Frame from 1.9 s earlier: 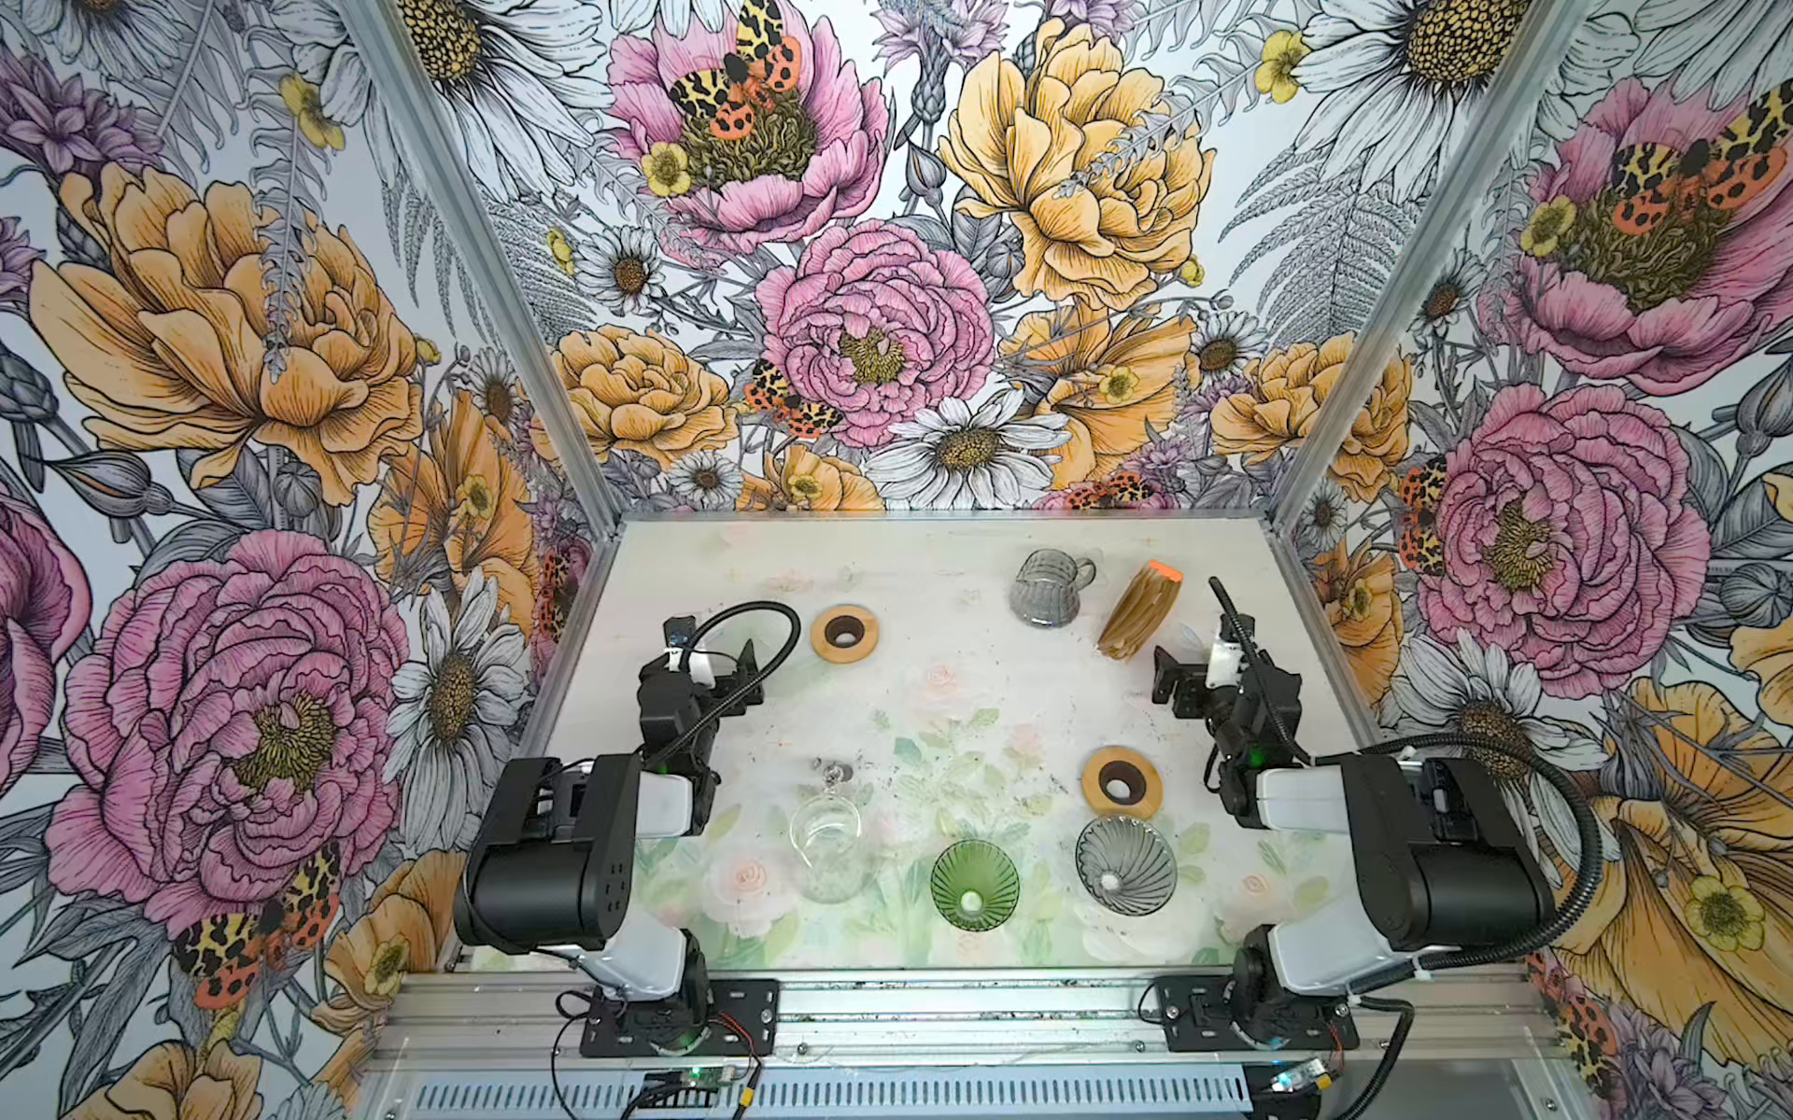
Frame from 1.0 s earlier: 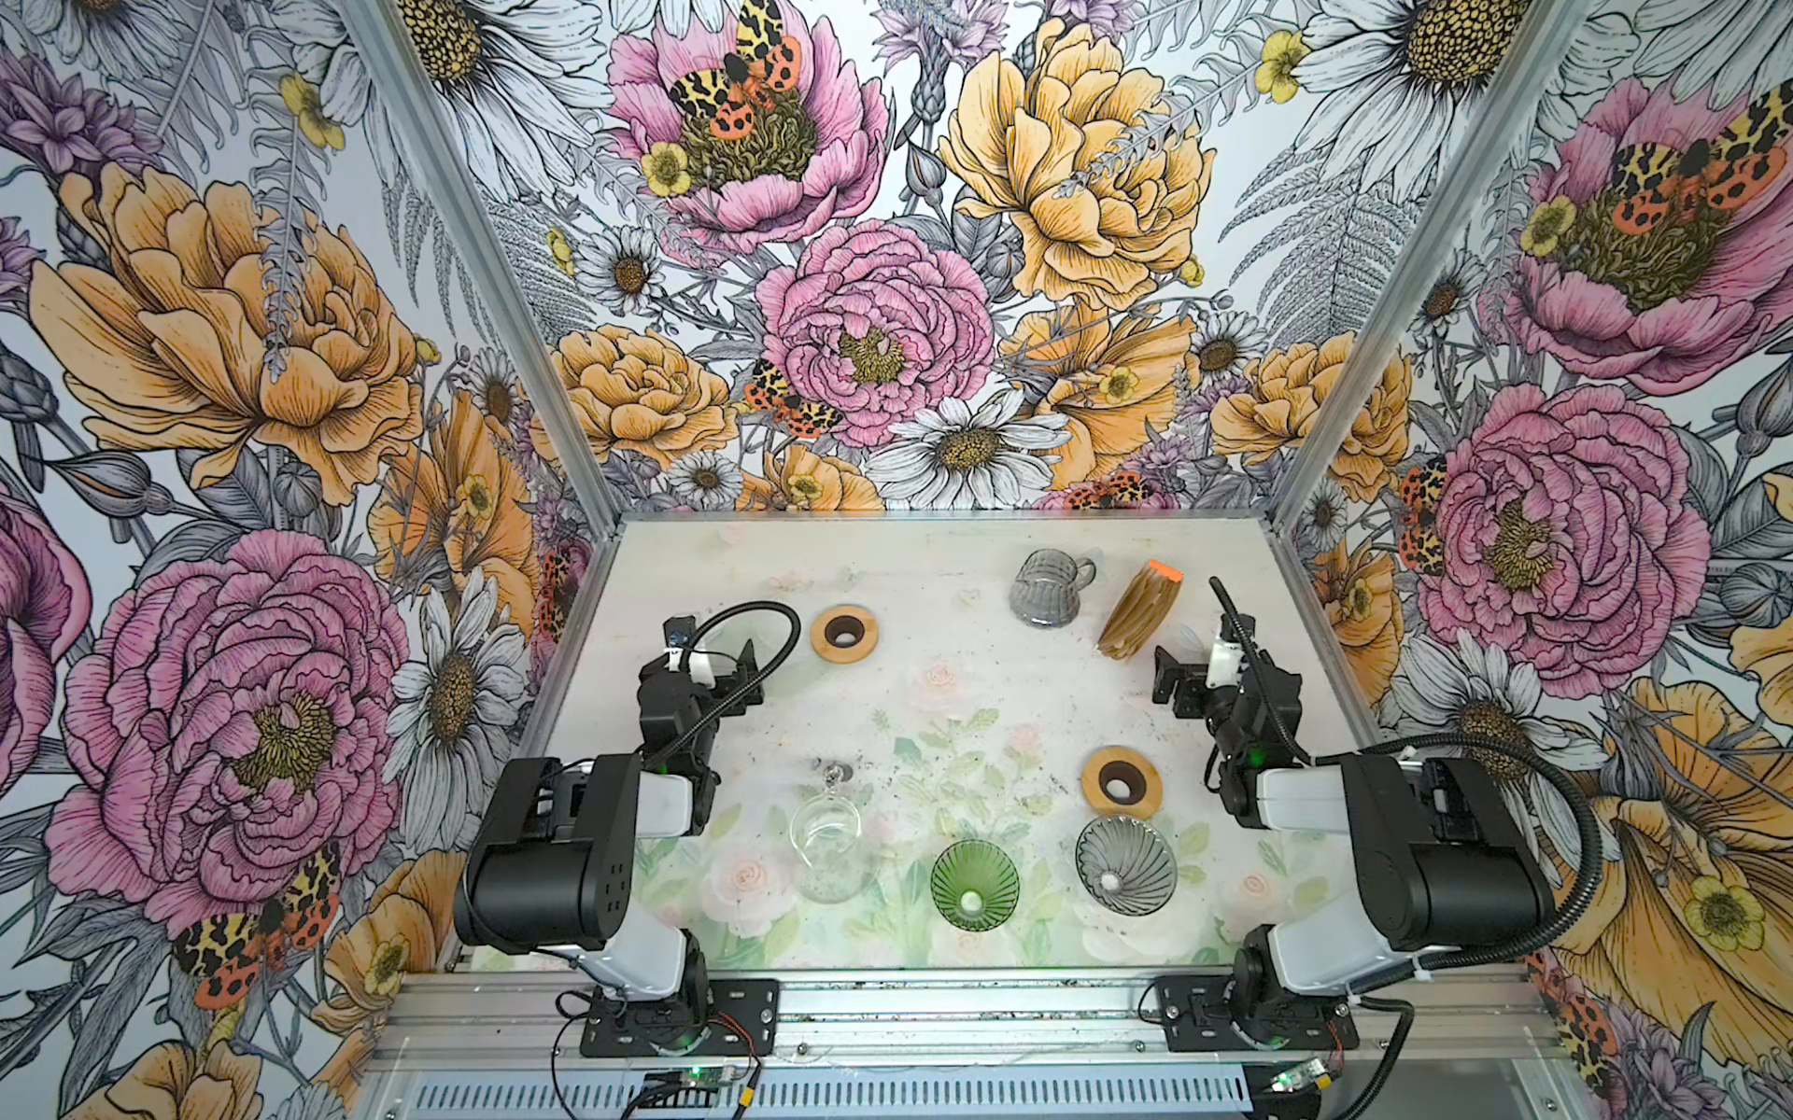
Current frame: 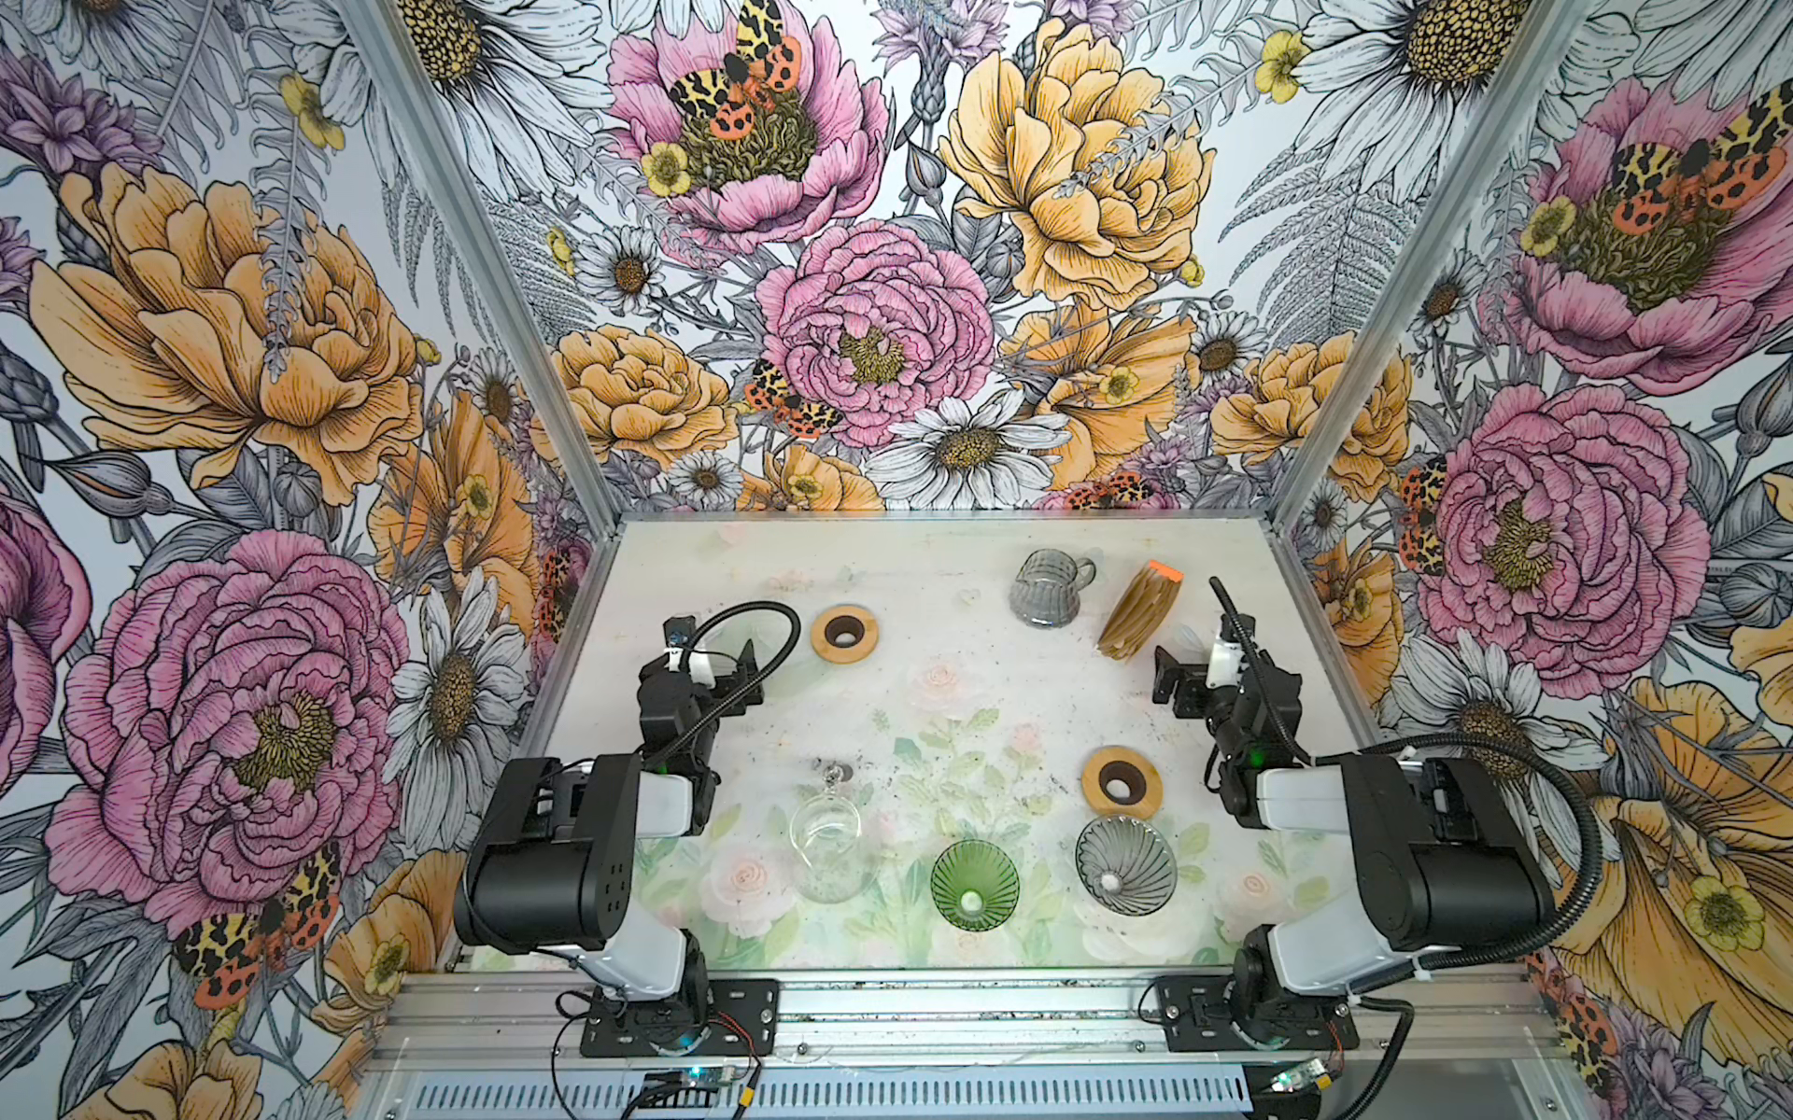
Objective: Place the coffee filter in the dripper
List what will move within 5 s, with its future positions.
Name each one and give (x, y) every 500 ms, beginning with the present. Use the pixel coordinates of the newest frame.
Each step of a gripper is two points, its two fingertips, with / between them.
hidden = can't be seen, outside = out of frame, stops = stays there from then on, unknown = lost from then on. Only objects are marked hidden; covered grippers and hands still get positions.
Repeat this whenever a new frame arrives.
robot's left gripper: (682, 650)/(751, 645) (681, 651)/(750, 646) (660, 633)/(733, 623) (697, 591)/(771, 574) (729, 647)/(802, 629) (729, 749)/(802, 722) (766, 805)/(819, 787) (781, 818)/(815, 807) (784, 832)/(807, 825) stops
robot's right gripper: (1158, 650)/(1227, 652) (1159, 649)/(1227, 651) (1176, 630)/(1249, 635) (1175, 602)/(1250, 615) (1106, 633)/(1175, 647) (1001, 683)/(1069, 680) (982, 692)/(1049, 687) stops

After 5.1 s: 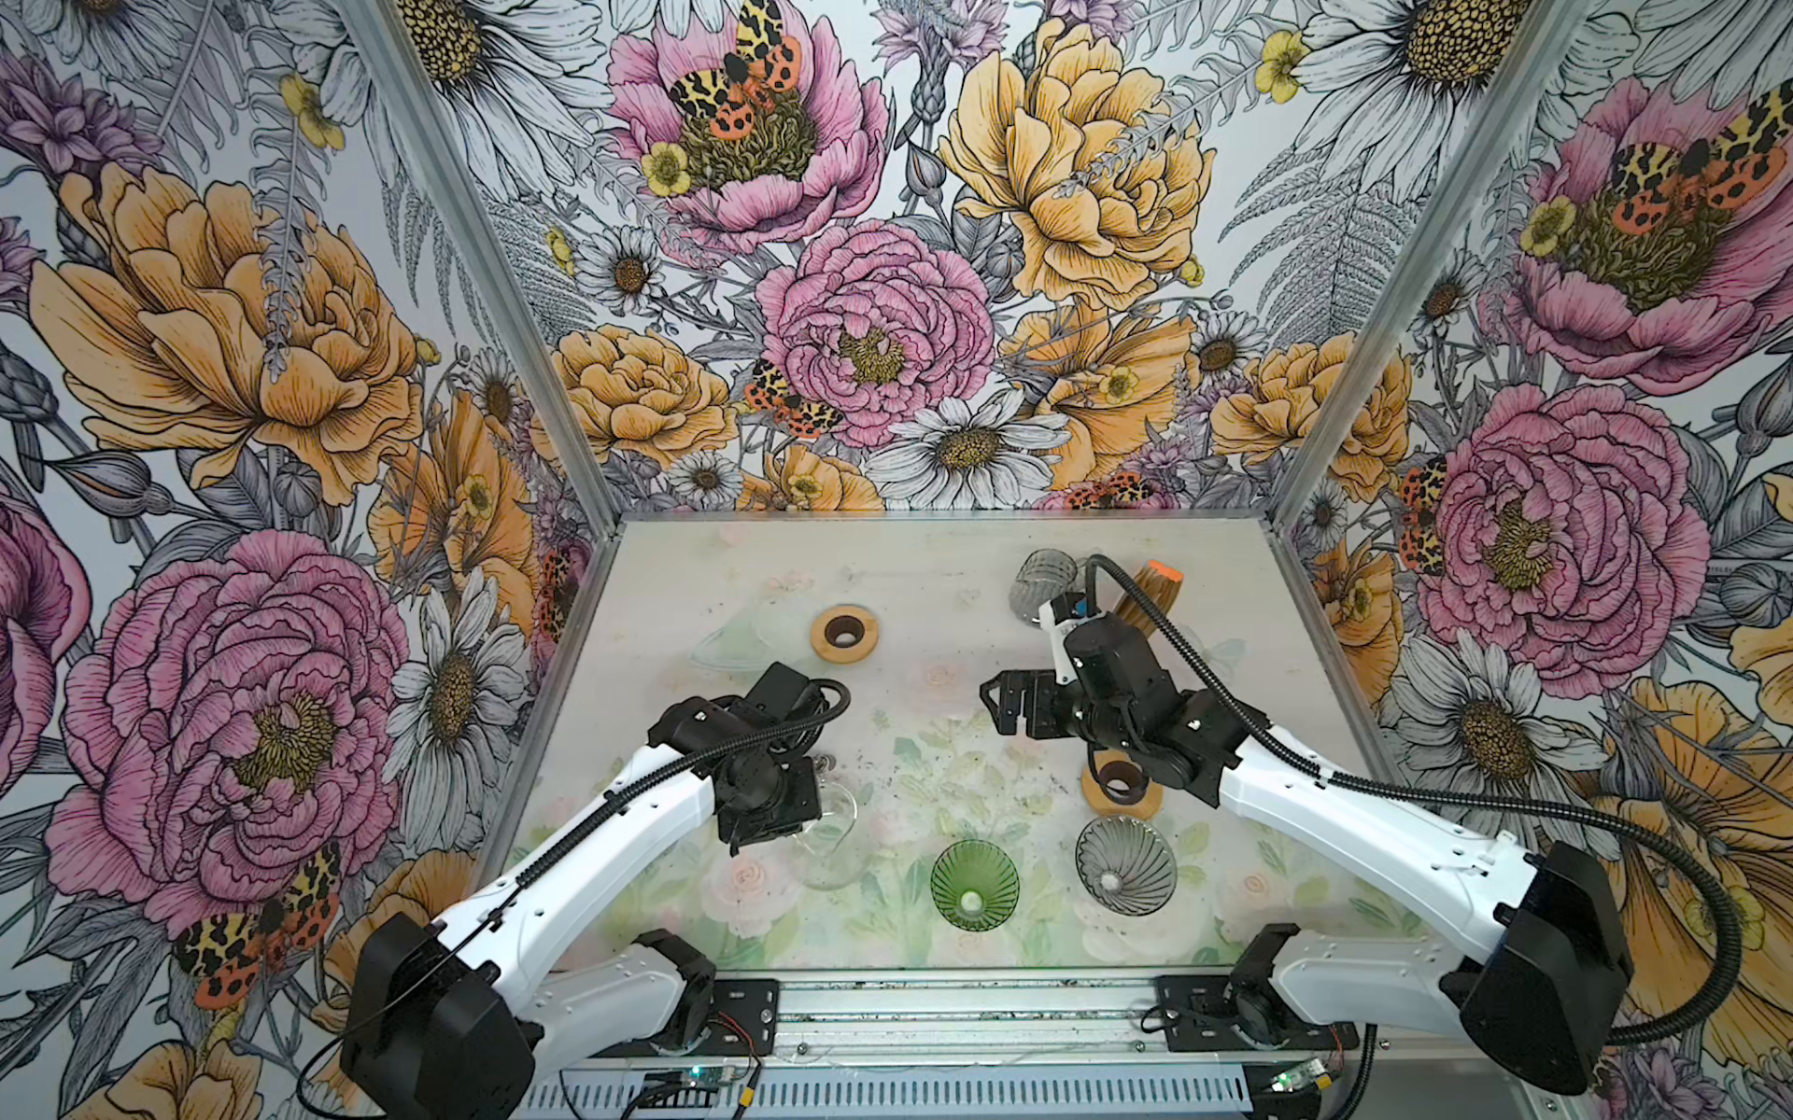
clear glass carafe: (826, 832) (849, 780) (876, 710) (889, 681) stops
robot's left gripper: (790, 825)/(796, 824) (817, 769)/(821, 768) (850, 690)/(854, 689) (862, 663)/(874, 660) (849, 629)/(892, 618) (837, 615)/(904, 598) (847, 635)/(910, 622) (772, 652)/(825, 618) (780, 636)/(827, 601) (790, 637)/(832, 607) (806, 640)/(840, 617)
robot's right gripper: (983, 690)/(1050, 688) (988, 696)/(1056, 694) (998, 695)/(1065, 695) (1000, 695)/(1070, 696) (1006, 669)/(1078, 668) (999, 640)/(1070, 636) (1005, 655)/(1067, 652) (991, 686)/(1047, 683) (980, 687)/(1038, 685) stops

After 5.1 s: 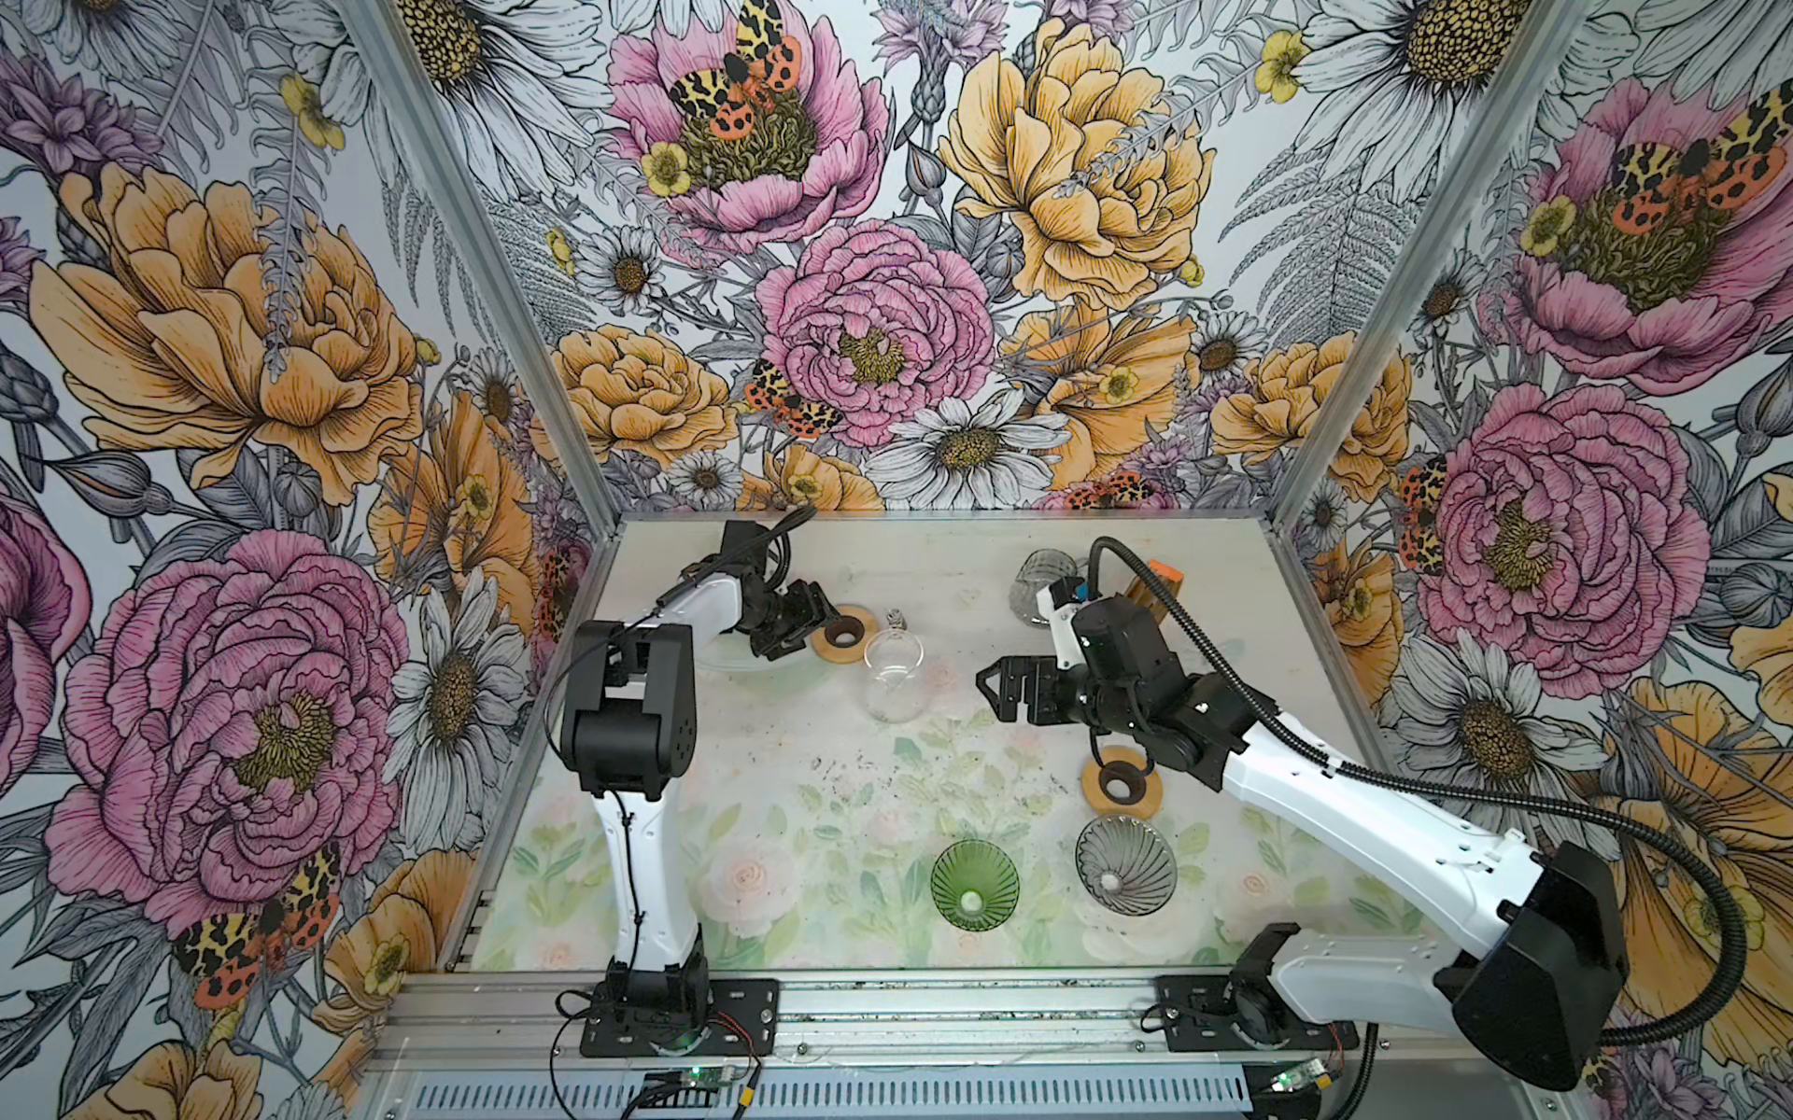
wooden ring dripper holder: (843, 633) (846, 633) (847, 632) (849, 629) (852, 626) (855, 618) (850, 611) (835, 588) (849, 574) (883, 602) (891, 627)
robot's left gripper: (806, 643)/(840, 619) (814, 641)/(844, 620) (819, 641)/(844, 623) (824, 633)/(841, 620) (827, 626)/(840, 616) (835, 610)/(842, 603) (834, 603)/(839, 598) (803, 568)/(807, 562) (825, 565)/(828, 559) (858, 593)/(861, 587) (867, 615)/(870, 609)
robot's right gripper: (979, 679)/(1044, 677) (981, 690)/(1045, 688) (983, 690)/(1046, 689) (983, 691)/(1045, 690) (983, 691)/(1045, 690) (983, 690)/(1046, 690) (984, 690)/(1046, 690) (966, 639)/(1010, 646) (957, 603)/(987, 617) (955, 619)/(991, 636) (943, 636)/(975, 648)

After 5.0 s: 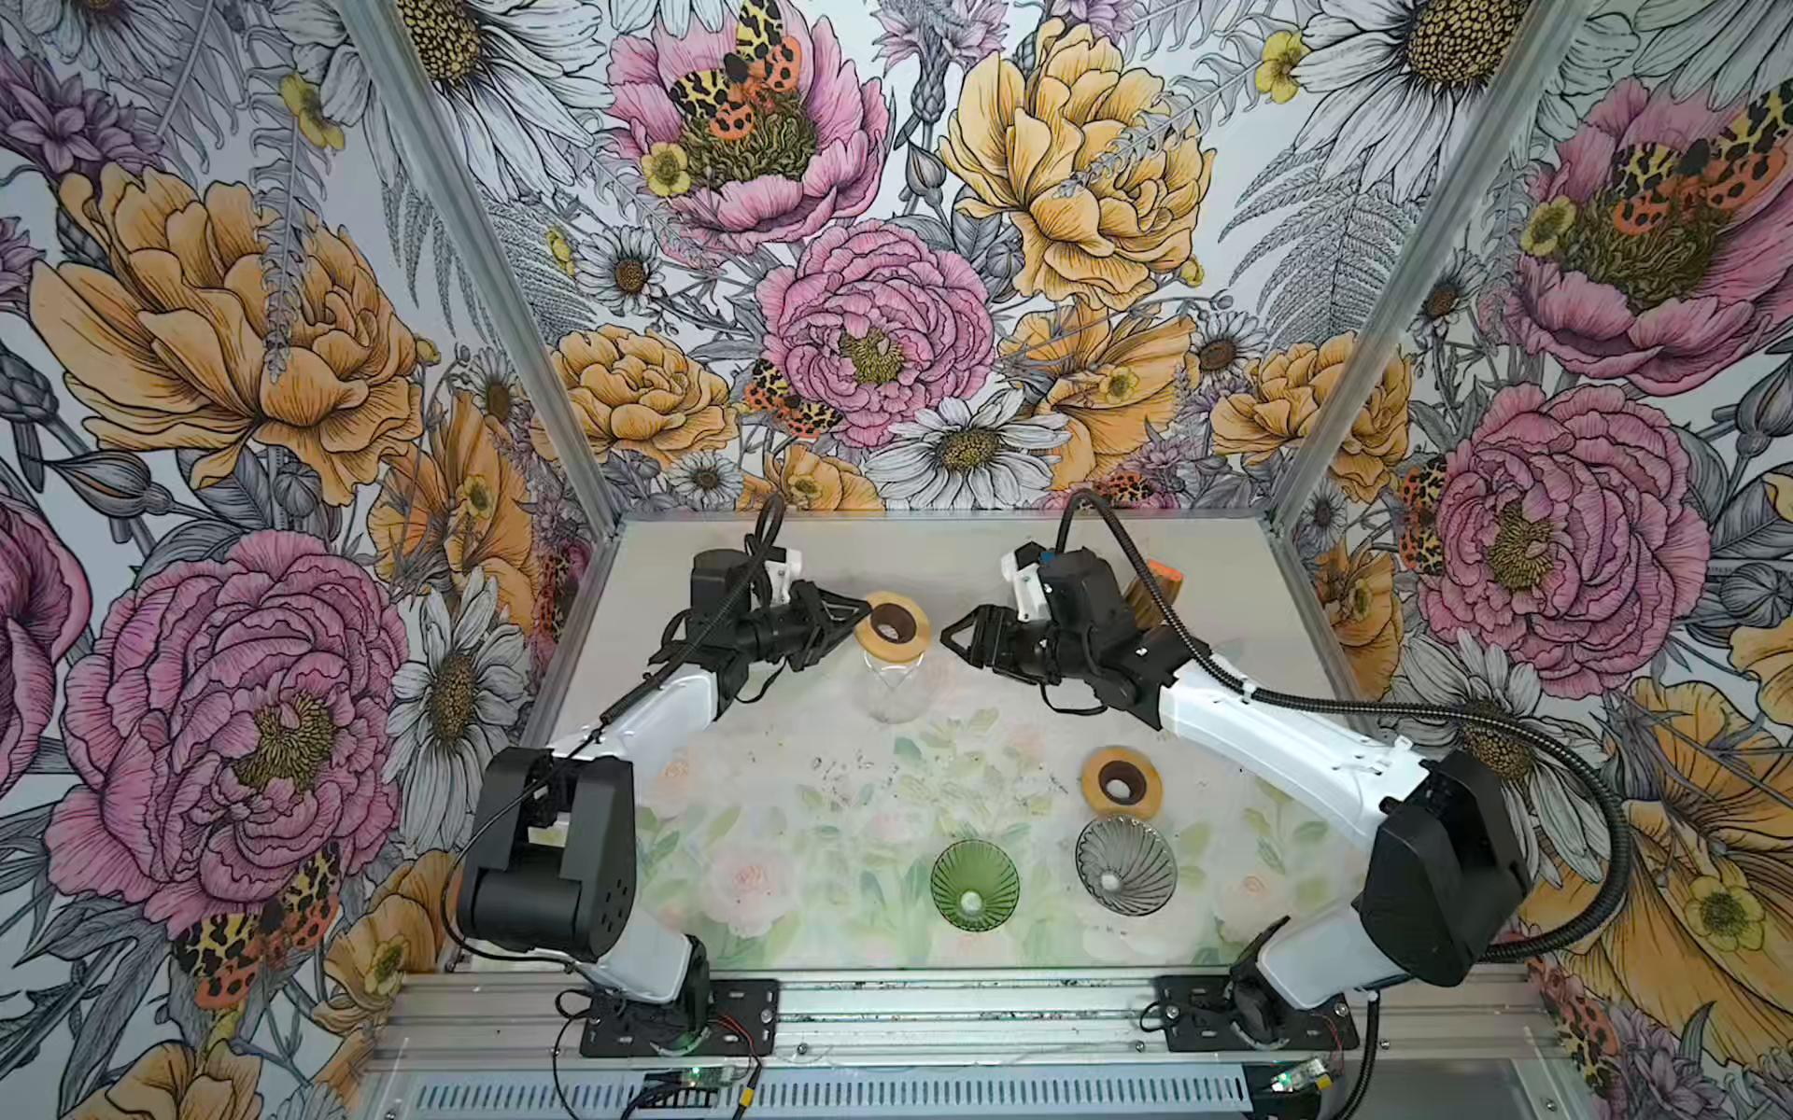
robot's left gripper: (867, 615)/(870, 609) (868, 626)/(871, 619) (869, 630)/(874, 621) (865, 635)/(870, 625) (838, 650)/(852, 634) (844, 653)/(870, 636) stops
robot's right gripper: (943, 636)/(975, 648) (939, 648)/(970, 659) (937, 653)/(968, 663) (933, 659)/(963, 668) (932, 657)/(961, 664) (943, 650)/(968, 657) (940, 635)/(961, 641) (936, 640)/(955, 646) (935, 640)/(950, 644) stops

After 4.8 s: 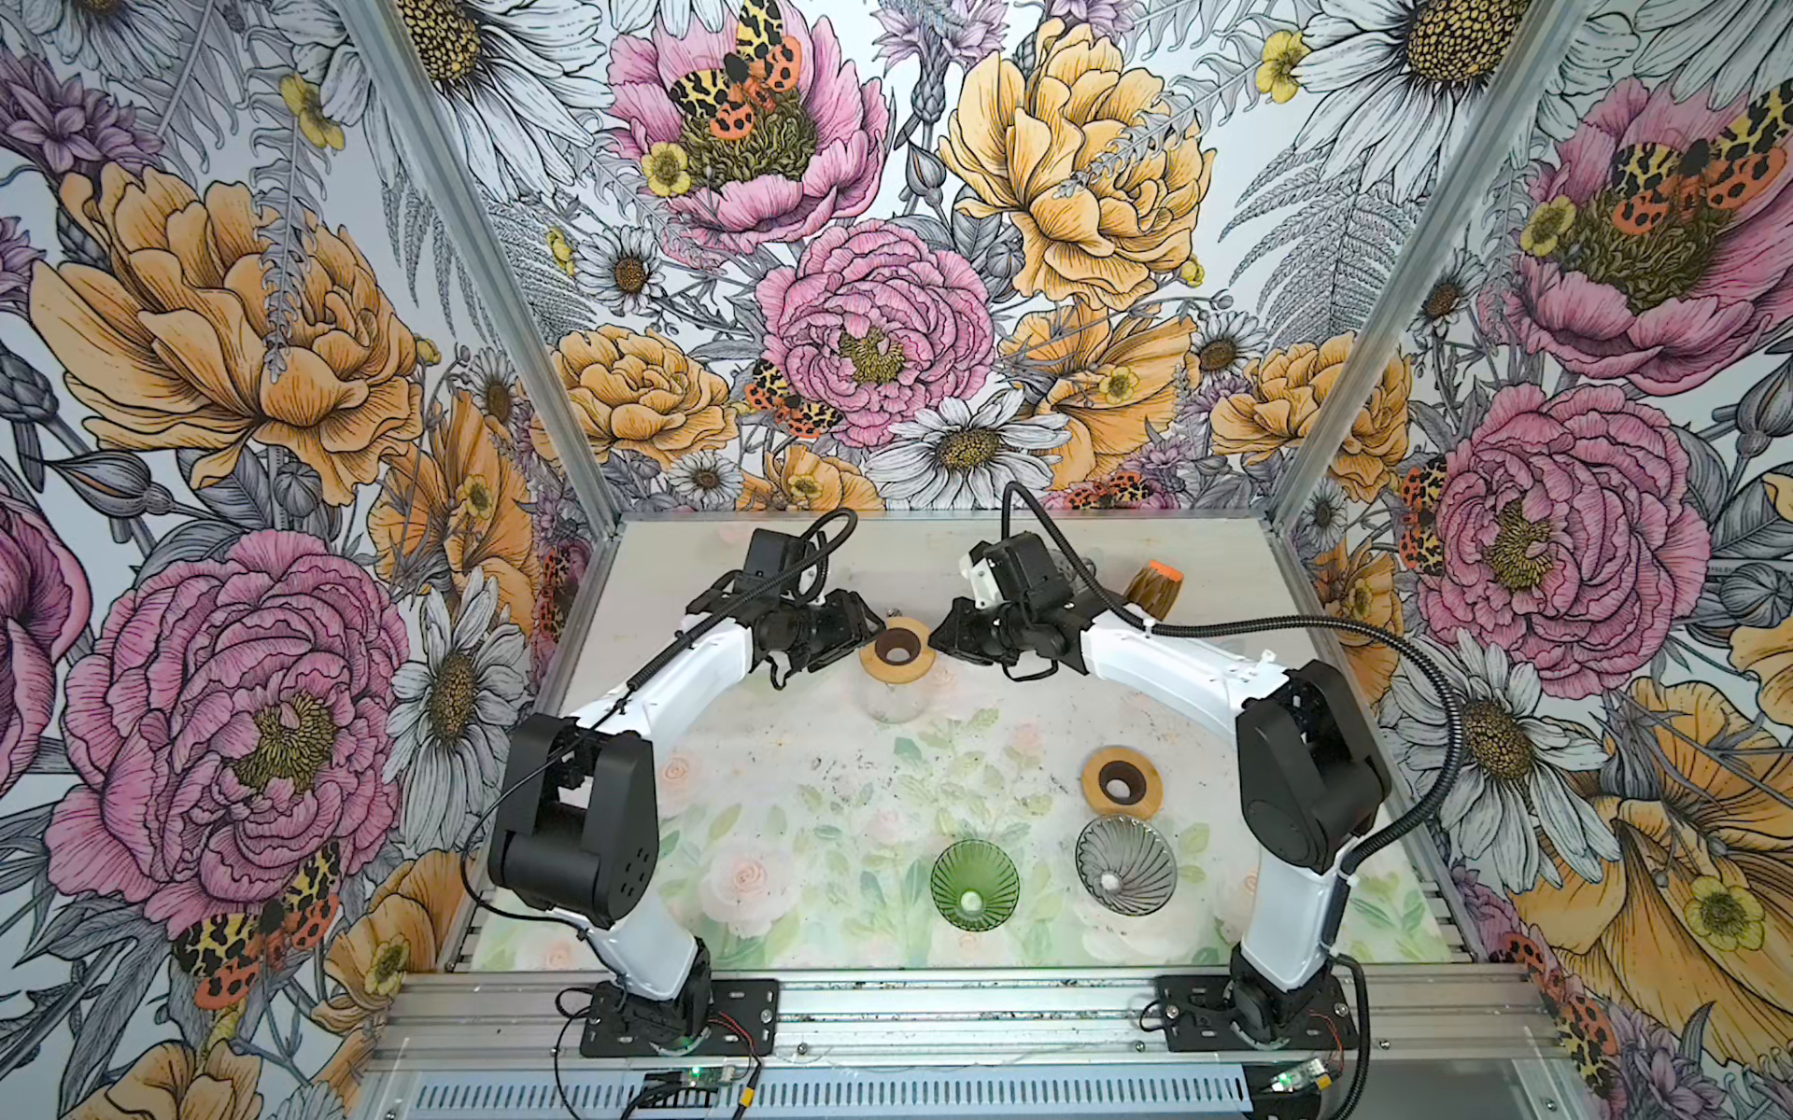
robot's left gripper: (854, 646)/(885, 629) (854, 646)/(885, 629) (853, 647)/(883, 630) (853, 647)/(883, 630) (842, 645)/(873, 628) (838, 635)/(871, 621) (851, 631)/(884, 618) (865, 644)/(900, 636) (880, 655)/(916, 652) (871, 669)/(925, 676) (855, 670)/(908, 685)
robot's right gripper: (930, 640)/(937, 643) (930, 640)/(936, 642) (930, 638)/(940, 641) (928, 642)/(936, 645) (928, 640)/(938, 643) (940, 636)/(955, 638) (967, 689)/(987, 688) (983, 797)/(1007, 789) (998, 840)/(1021, 832) (992, 868)/(1013, 858) (996, 872)/(1013, 863)

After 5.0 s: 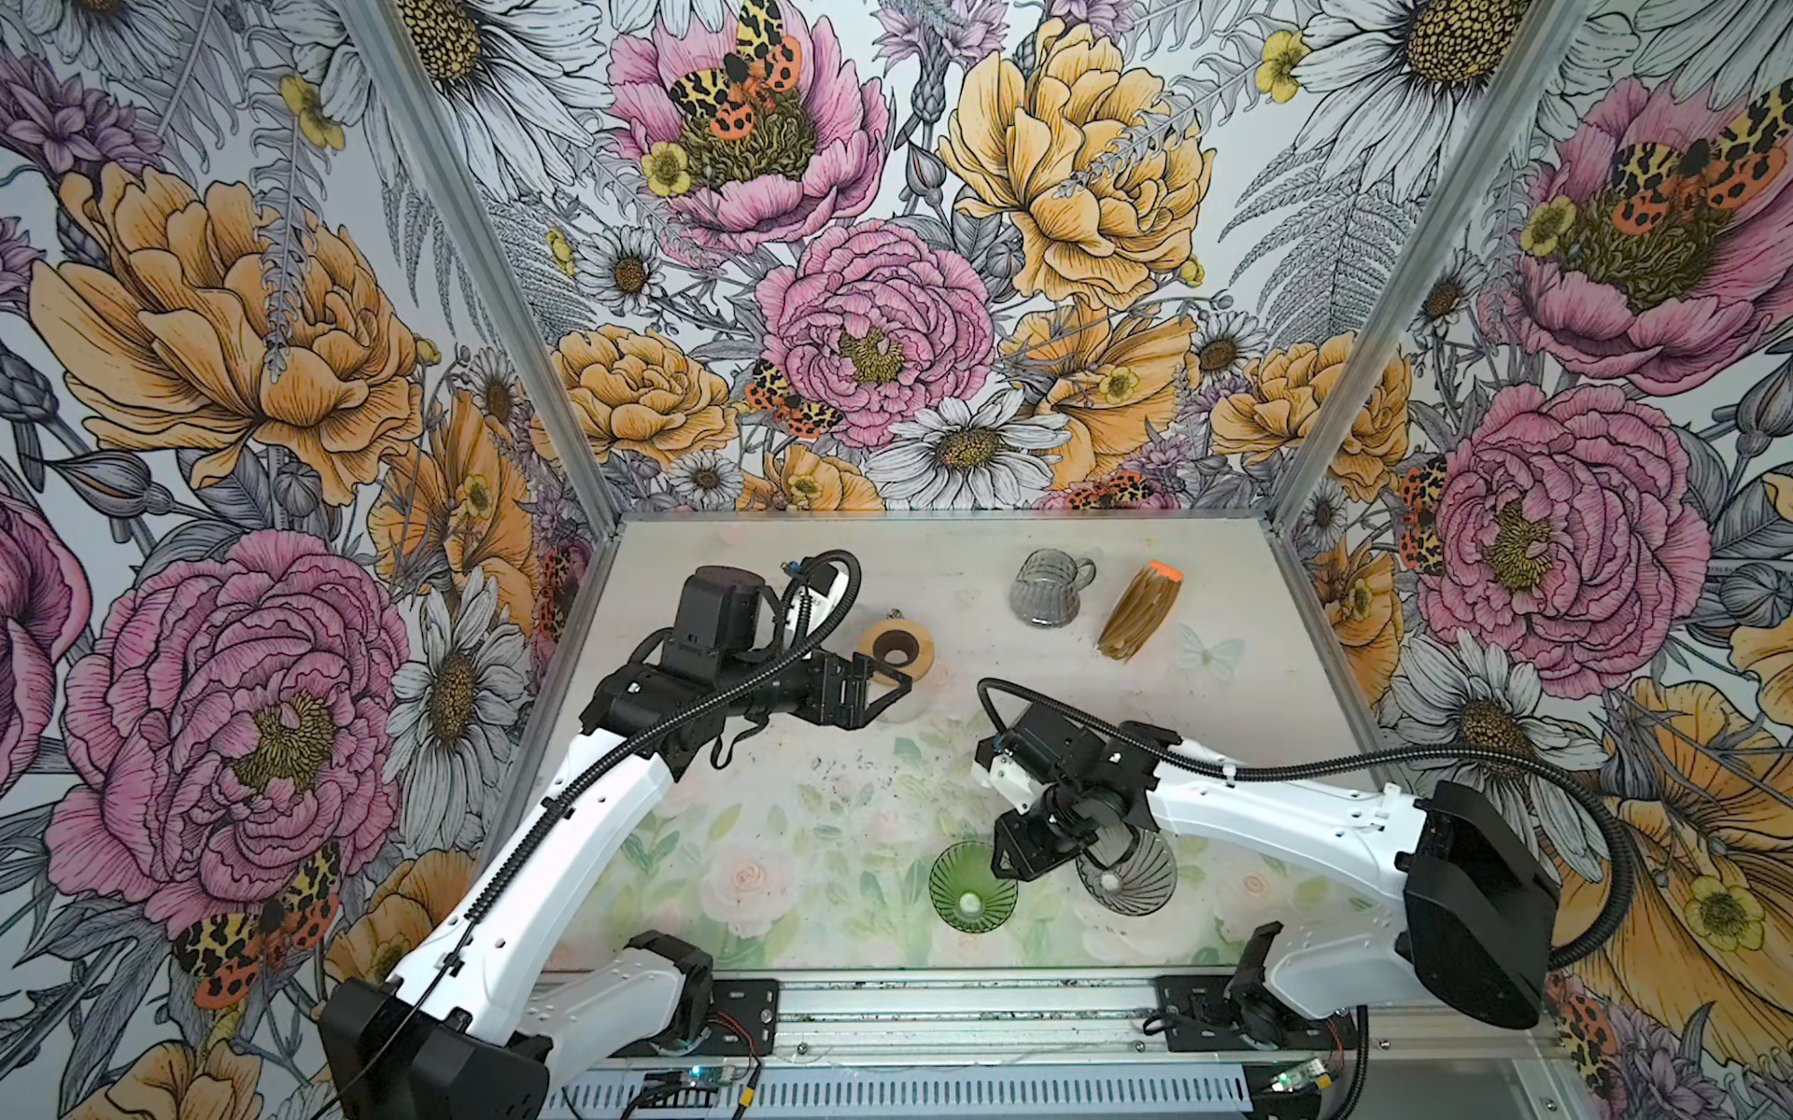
green ribbed glass cone: (975, 882) (975, 882) (969, 874) (959, 852) (963, 778) (953, 645) (927, 607) (908, 608) (898, 619) (896, 622) (888, 630)
robot's left gripper: (855, 670)/(908, 685) (853, 672)/(907, 682) (852, 668)/(905, 667) (859, 665)/(911, 653) (864, 649)/(916, 634) (844, 607)/(898, 583) (847, 597)/(900, 570) (839, 598)/(889, 564) (834, 605)/(882, 570) stops
robot's right gripper: (996, 872)/(1013, 863) (985, 860)/(999, 853) (972, 857)/(985, 850) (974, 839)/(979, 837) (988, 777)/(992, 776) (980, 629)/(983, 630) (950, 597)/(954, 597) (934, 598)/(938, 599) (924, 609)/(928, 609) (922, 613)/(926, 613) (915, 621)/(920, 621)

